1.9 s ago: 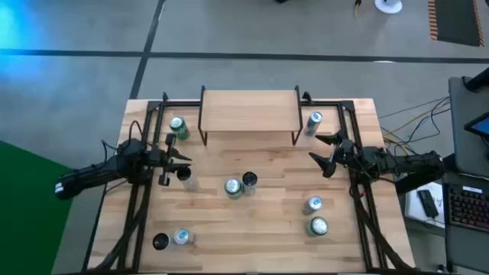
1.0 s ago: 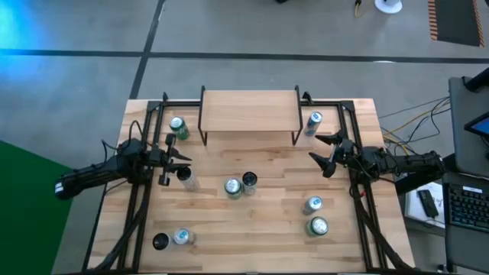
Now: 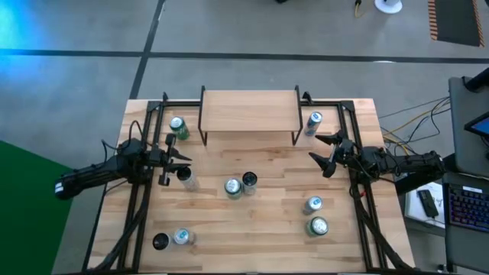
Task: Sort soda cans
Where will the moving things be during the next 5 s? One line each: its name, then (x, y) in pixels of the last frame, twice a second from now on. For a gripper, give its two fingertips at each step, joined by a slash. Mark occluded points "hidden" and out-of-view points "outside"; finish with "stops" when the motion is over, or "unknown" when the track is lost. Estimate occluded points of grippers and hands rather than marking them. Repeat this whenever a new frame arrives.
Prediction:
robot's left gripper: (192, 161)/(192, 164) (192, 161)/(192, 164) (191, 156)/(191, 159) (191, 146)/(191, 149) (188, 131)/(189, 134) (187, 127)/(189, 129) (190, 124)/(192, 126) (200, 124)/(202, 126) (206, 126)/(207, 128) (207, 127)/(213, 134) (212, 130)/(217, 138)
robot's right gripper: (307, 154)/(313, 138) (308, 152)/(314, 137) (310, 149)/(316, 133) (311, 146)/(317, 132) (309, 146)/(317, 131) (305, 155)/(311, 140) (308, 144)/(312, 136) (311, 137)/(313, 134) (315, 129)/(324, 120) (321, 122)/(331, 113) (311, 120)/(319, 111)

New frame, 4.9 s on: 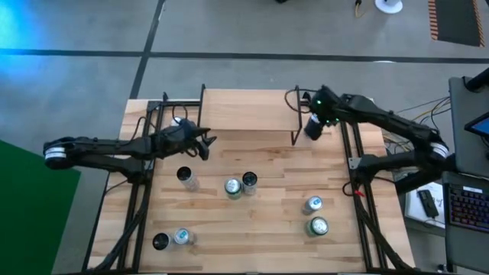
slim blue soda can: (313, 124) (313, 124) (313, 124) (313, 124) (313, 124) (313, 124) (313, 124) (321, 105) (318, 90) (306, 85) (296, 87)
robot's right gripper: (311, 123)/(319, 114) (311, 116)/(319, 108) (317, 114)/(324, 107) (317, 120)/(331, 107) (313, 120)/(323, 107) (311, 123)/(321, 110) (312, 120)/(318, 113) (320, 104)/(328, 98) (319, 83)/(329, 77) (308, 75)/(318, 68) (292, 84)/(300, 76)

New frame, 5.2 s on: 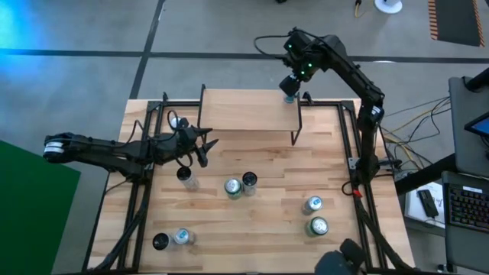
robot's left gripper: (213, 129)/(218, 139) (213, 129)/(218, 139) (212, 130)/(218, 139) (206, 125)/(213, 133) (198, 123)/(206, 130) (200, 125)/(208, 133) (182, 122)/(196, 131) (166, 125)/(182, 131) (169, 121)/(184, 127) (175, 120)/(188, 126) (177, 119)/(190, 125)
robot's right gripper: (290, 86)/(298, 78) (286, 87)/(294, 77) (284, 89)/(294, 76) (293, 85)/(305, 71) (299, 106)/(309, 90) (298, 119)/(306, 104) (291, 130)/(297, 115) stops

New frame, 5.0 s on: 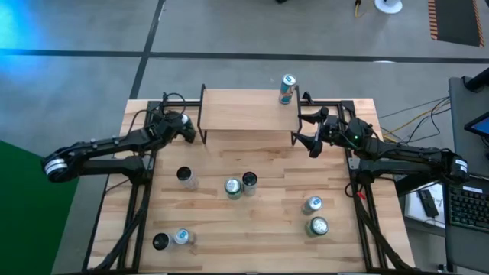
robot's left gripper: (177, 119)/(190, 125) (173, 116)/(187, 123) (172, 115)/(185, 122) (174, 124)/(187, 130) (172, 113)/(189, 122) (190, 118)/(204, 132) (200, 131)/(212, 149) (202, 129)/(215, 147) (203, 127)/(216, 146) (208, 124)/(221, 142) (216, 125)/(229, 143)
robot's right gripper: (293, 132)/(298, 115) (293, 133)/(297, 117) (292, 134)/(296, 118) (292, 135)/(296, 119) (294, 130)/(300, 116) (296, 147)/(300, 133) (305, 163)/(308, 147) (302, 190)/(307, 175) (314, 201)/(325, 184) (316, 216)/(328, 200) (315, 225)/(326, 208)

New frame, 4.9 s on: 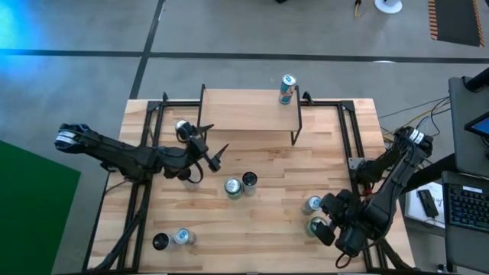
slim blue soda can: (313, 205) (310, 204) (309, 204) (309, 204) (309, 204) (309, 204) (309, 201) (303, 186) (294, 145) (288, 117) (287, 108)
robot's left gripper: (215, 125)/(228, 143) (212, 125)/(226, 143) (204, 123)/(218, 140) (201, 121)/(215, 138) (201, 120)/(215, 138) (203, 119)/(217, 137) (203, 118)/(217, 136) (203, 118)/(217, 136) (209, 116)/(222, 134) (210, 112)/(224, 129) (204, 109)/(220, 124)
robot's right gripper: (314, 224)/(325, 208) (313, 224)/(324, 208) (306, 226)/(317, 209) (306, 222)/(318, 206) (305, 207)/(319, 193) (304, 208)/(318, 194) (307, 206)/(317, 195) (300, 189)/(308, 180) (294, 137)/(303, 129) (284, 106)/(293, 97) (283, 97)/(291, 90)

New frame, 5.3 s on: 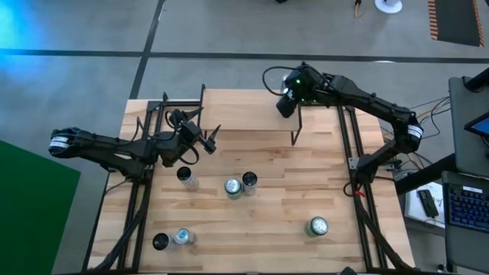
robot's left gripper: (204, 108)/(220, 124) (204, 108)/(220, 124) (212, 115)/(225, 132) (232, 121)/(244, 140) (205, 134)/(220, 149) (202, 152)/(213, 171) (198, 190)/(201, 209) (186, 202)/(192, 220) (183, 213)/(191, 231) (184, 220)/(191, 239) (180, 222)/(188, 243)
robot's right gripper: (283, 98)/(291, 91) (285, 97)/(297, 86) (298, 110)/(310, 100) (288, 148)/(295, 135) (285, 176)/(288, 160) (283, 182)/(283, 164) (279, 183)/(279, 165) (276, 180)/(278, 162) (275, 175)/(279, 158) stops

